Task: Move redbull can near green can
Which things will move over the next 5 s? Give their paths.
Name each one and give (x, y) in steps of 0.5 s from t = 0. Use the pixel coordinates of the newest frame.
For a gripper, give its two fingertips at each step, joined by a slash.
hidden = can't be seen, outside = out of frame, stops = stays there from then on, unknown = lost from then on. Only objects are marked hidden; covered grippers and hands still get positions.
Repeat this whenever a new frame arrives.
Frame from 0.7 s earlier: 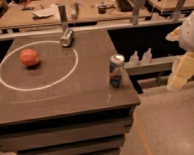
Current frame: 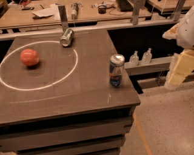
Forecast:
blue and silver Red Bull can: (116, 71) (116, 71) (116, 71) (116, 71) (116, 71) (116, 71) (116, 71) (115, 67) (114, 65) (113, 65) (116, 56)
robot gripper: (169, 87)/(163, 36) (151, 85)/(147, 35) (137, 84)/(134, 36) (127, 84)/(125, 40) (122, 85)/(120, 44) (115, 81)/(115, 48) (111, 76)/(112, 49) (108, 70)/(110, 51) (107, 67)/(109, 52) (107, 66)/(110, 53) (110, 57)/(113, 43)

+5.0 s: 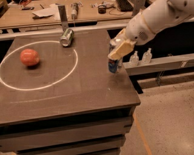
blue and silver Red Bull can: (116, 56) (120, 34) (122, 27) (111, 22) (98, 18) (87, 18) (82, 22) (78, 29) (77, 35) (77, 36) (78, 36)
robot gripper: (110, 57)/(113, 43) (114, 35)/(117, 19) (115, 28)/(119, 11) (105, 23)/(108, 8) (93, 20)/(95, 6) (82, 19)/(85, 6) (76, 23)/(78, 10) (73, 29)/(75, 17) (72, 34)/(74, 22) (72, 36)/(74, 24) (73, 38)/(78, 19)

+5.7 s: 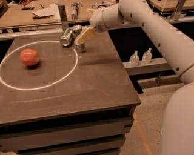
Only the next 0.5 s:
robot gripper: (76, 43)/(87, 11) (88, 44)/(100, 11)

